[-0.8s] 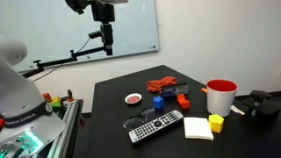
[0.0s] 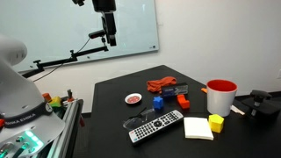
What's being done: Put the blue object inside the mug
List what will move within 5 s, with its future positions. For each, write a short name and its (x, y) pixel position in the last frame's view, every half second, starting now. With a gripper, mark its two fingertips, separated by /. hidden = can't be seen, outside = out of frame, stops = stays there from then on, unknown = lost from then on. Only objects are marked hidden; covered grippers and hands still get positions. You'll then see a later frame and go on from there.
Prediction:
gripper: (114, 46)/(111, 44) (125, 53)/(122, 49) (142, 52)/(140, 48) (145, 59)/(143, 53) (149, 72)/(148, 65) (148, 75)/(148, 66) (150, 88)/(149, 78) (153, 97)/(152, 86) (156, 99)/(155, 88) (156, 100)/(154, 90) (158, 107)/(157, 95)

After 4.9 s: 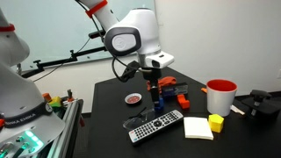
blue star block: (158, 103) (158, 103) (160, 97) (162, 87) (169, 68) (196, 72) (219, 76) hidden hidden hidden hidden
gripper: (158, 106)/(156, 95) (159, 109)/(158, 100) (159, 108)/(158, 102) (164, 92)/(162, 86) (169, 72)/(167, 68) (199, 78)/(196, 73) (224, 82)/(221, 76) (226, 82)/(223, 76) (229, 81)/(223, 70) (203, 73)/(199, 65) (167, 72)/(164, 66)

